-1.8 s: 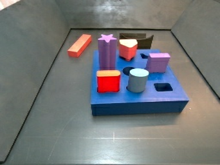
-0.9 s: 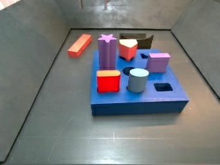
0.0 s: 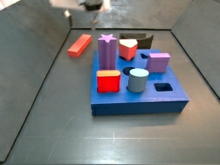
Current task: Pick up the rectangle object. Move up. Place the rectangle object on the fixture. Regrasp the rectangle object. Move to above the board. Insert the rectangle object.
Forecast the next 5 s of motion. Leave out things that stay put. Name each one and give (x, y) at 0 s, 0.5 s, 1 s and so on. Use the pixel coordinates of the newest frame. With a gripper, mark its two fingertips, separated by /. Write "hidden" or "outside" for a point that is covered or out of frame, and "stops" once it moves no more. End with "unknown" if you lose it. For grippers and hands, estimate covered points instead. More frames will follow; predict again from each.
long red rectangular block: (80, 45) (80, 45) (80, 45) (80, 45) (81, 46) (81, 46) (81, 46) (81, 45) (80, 36) (80, 27) (78, 14)
gripper: (92, 31)/(72, 28) (82, 40)/(62, 38) (89, 48)/(70, 45) (88, 53)/(70, 50) (88, 57)/(70, 54) (83, 57)/(75, 55) (82, 58)/(73, 56) (82, 56)/(73, 54) (80, 46)/(71, 44) (80, 38)/(71, 36) (78, 24)/(68, 22)

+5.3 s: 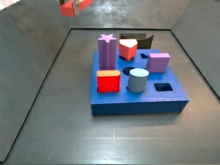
long red rectangular block: (76, 5) (76, 2) (86, 3) (97, 4) (106, 4) (115, 2) (124, 6) (131, 10) (134, 19) (136, 27) (136, 31)
gripper: (76, 15)/(66, 14) (80, 10)/(69, 10) (91, 12)/(81, 11) (102, 13)/(92, 12) (113, 11)/(103, 11) (122, 8)/(111, 8) (132, 7)/(121, 7) (140, 6)/(128, 6) (147, 9)/(135, 9) (144, 27)/(134, 27) (144, 31)/(134, 31)

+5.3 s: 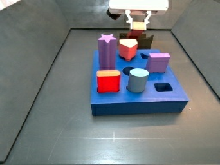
gripper: (144, 32)/(134, 31) (153, 23)/(129, 22) (157, 2)/(131, 2) outside outside outside outside outside outside outside (156, 2)/(131, 2)

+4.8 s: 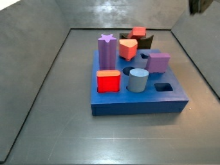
long red rectangular block: (136, 36) (136, 36) (136, 36) (135, 29) (133, 15) (130, 4) (126, 0) (120, 2) (114, 6) (113, 7) (114, 9)
gripper: outside (154, 15)/(130, 15) (151, 30)/(129, 31) (143, 31)/(133, 31) (140, 14)/(130, 15) outside outside outside outside outside outside

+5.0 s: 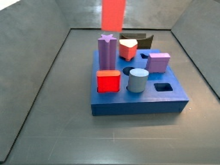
long red rectangular block: (114, 9) (134, 10) (154, 13) (169, 19) (179, 28) (188, 38) (188, 50) (185, 59) (179, 62) (174, 64) (170, 66)
gripper: outside outside outside outside (194, 7)/(170, 10) (198, 25)/(177, 28) (198, 47)/(180, 52) (190, 48)/(171, 52) (176, 55)/(158, 58) (176, 56)/(158, 59) (178, 57)/(160, 60)

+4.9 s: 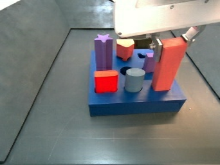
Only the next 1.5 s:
long red rectangular block: (169, 66) (172, 66) stops
blue peg board: (134, 83) (136, 83) (138, 82) (139, 82)
gripper: (177, 56)/(159, 59) (180, 56)/(162, 59) (181, 54)/(164, 58) (181, 55)/(163, 58)

